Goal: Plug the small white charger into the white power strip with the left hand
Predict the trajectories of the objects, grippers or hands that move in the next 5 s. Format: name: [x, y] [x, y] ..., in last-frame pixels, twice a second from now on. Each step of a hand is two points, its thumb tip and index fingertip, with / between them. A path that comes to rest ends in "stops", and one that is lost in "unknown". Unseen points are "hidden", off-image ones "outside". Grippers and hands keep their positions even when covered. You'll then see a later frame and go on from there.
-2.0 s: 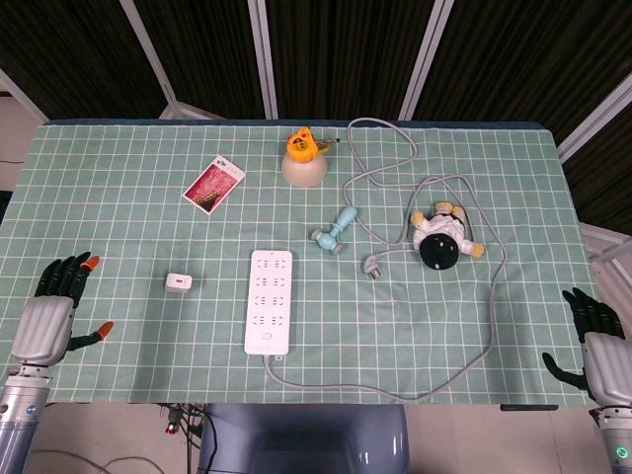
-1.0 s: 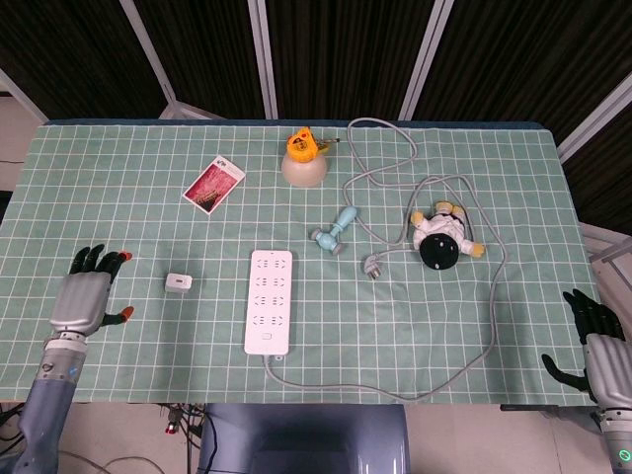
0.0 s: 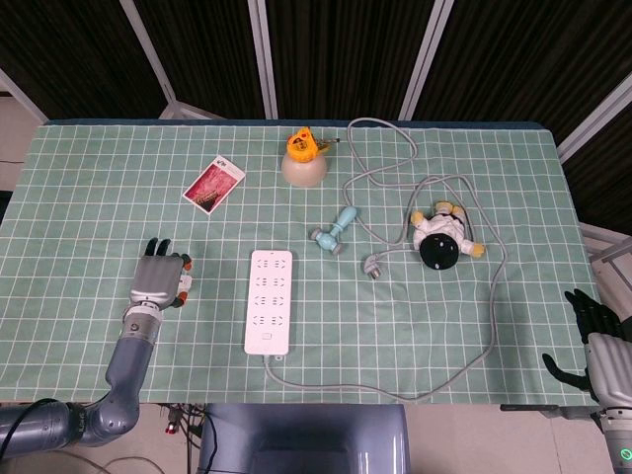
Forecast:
small white charger: [179, 282] [179, 284] [190, 280] [240, 274] [258, 276] [267, 276] stops
left robot hand: [185, 293]/[189, 267] [183, 296]/[187, 275] [196, 288]/[196, 270] [245, 284]/[249, 264] [263, 286]/[267, 266] [272, 286]/[276, 267] stops

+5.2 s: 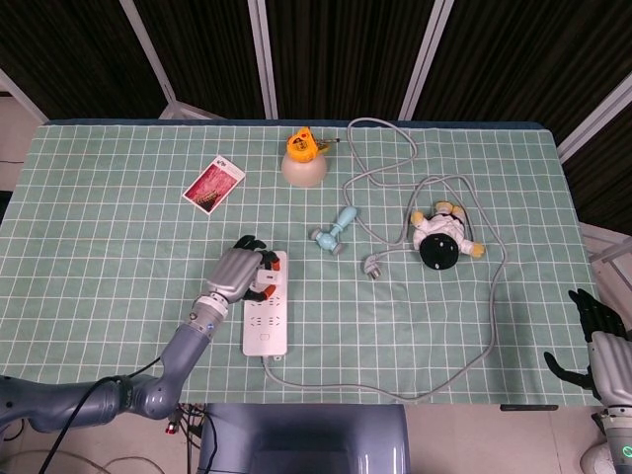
small white charger: [269, 277] [262, 279] [257, 279] [254, 280] [250, 281] [246, 283] stops
white power strip: [266, 303] [260, 305] [258, 306] [254, 307] [251, 307] [247, 309] stops
left robot hand: [274, 286]/[275, 269] [266, 287]/[268, 270] [262, 288]/[264, 271] [258, 289]/[260, 271] [255, 290]/[257, 272] [249, 293]/[250, 271] [243, 302]/[247, 263] [249, 295]/[253, 252] [265, 272]/[267, 264] [271, 278]/[271, 271] [271, 282]/[271, 277]

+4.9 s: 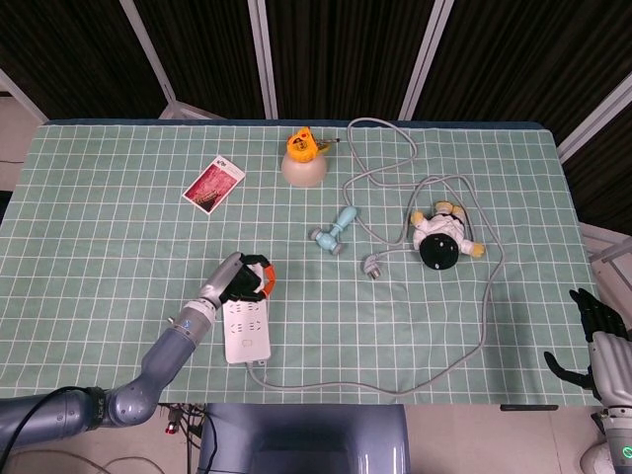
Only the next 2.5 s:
left robot hand: [273, 282]/[273, 277] [264, 280]/[264, 275] [266, 280]/[266, 275] [264, 281]/[264, 275] [259, 274]/[260, 268] [253, 264]/[254, 257]

